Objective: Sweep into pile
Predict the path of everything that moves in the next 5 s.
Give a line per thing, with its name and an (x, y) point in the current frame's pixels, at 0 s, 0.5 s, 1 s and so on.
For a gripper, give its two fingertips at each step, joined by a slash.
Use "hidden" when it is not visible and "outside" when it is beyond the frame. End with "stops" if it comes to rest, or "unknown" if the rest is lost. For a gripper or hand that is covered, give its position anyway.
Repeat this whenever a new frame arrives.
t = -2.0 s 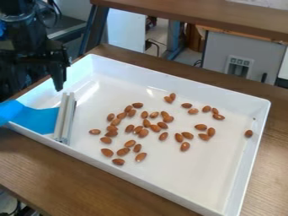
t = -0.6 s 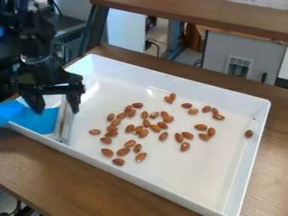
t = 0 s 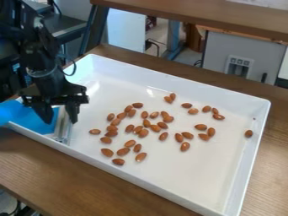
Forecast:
aluminium profile bar: (65, 119) (70, 120) (97, 123) (141, 124) (177, 125) (199, 122) (141, 91) (113, 113) (112, 126) (125, 135) (153, 148)
almonds: (153, 126) (154, 126) (154, 126) (168, 125) (192, 127) (210, 129) (213, 129) (213, 129) (214, 129) (214, 129) (217, 130)
black robot gripper: (48, 124)/(74, 124) (60, 126)/(80, 126) (88, 129)/(107, 129) (133, 131)/(152, 130) (169, 132)/(189, 130) (192, 128)/(213, 126) (134, 101)/(153, 98) (103, 115)/(118, 122) (102, 127)/(116, 138) (115, 136)/(128, 149) (141, 148)/(158, 160)

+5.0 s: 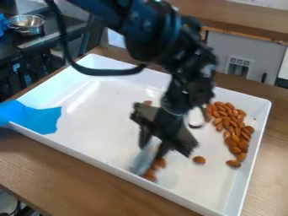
aluminium profile bar: (153, 148) (179, 157) (194, 157) (196, 139) (187, 124) (124, 85) (122, 84) (120, 83) (124, 84) (149, 87) (191, 97)
almonds: (217, 130) (220, 131) (220, 128) (213, 112) (207, 103) (207, 103) (207, 103) (207, 103) (207, 103) (209, 103) (216, 107)
white plastic tray: (148, 127) (148, 126) (146, 125) (139, 115) (136, 109) (136, 109) (136, 108) stops
blue tape strip: (28, 116) (28, 117) (27, 118) (26, 117) (25, 115) (25, 114) (25, 113) (25, 112) (25, 110) (26, 108) (26, 108)
black robot gripper: (141, 148)/(158, 160) (166, 162)/(185, 170) (182, 161)/(203, 164) (186, 144)/(207, 143) (178, 131)/(198, 130) (115, 90)/(133, 91) (113, 88)/(130, 90) (112, 87)/(127, 89) (116, 87)/(130, 90) (141, 90)/(155, 93) (182, 100)/(197, 103)

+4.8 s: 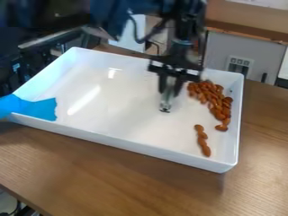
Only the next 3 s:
aluminium profile bar: (170, 91) (206, 103) (171, 97) (155, 103) (151, 118) (152, 118) (138, 111)
almonds: (211, 104) (220, 110) (220, 110) (220, 111) (223, 120) (227, 131) (228, 133)
white plastic tray: (137, 106) (137, 107) (137, 107) (137, 108) (139, 113) (142, 120) (142, 121)
black robot gripper: (161, 93)/(176, 96) (196, 106)/(211, 108) (162, 100)/(177, 103) (145, 106)/(161, 110) (141, 120)/(157, 126) (140, 120)/(157, 126) (126, 113)/(143, 118)

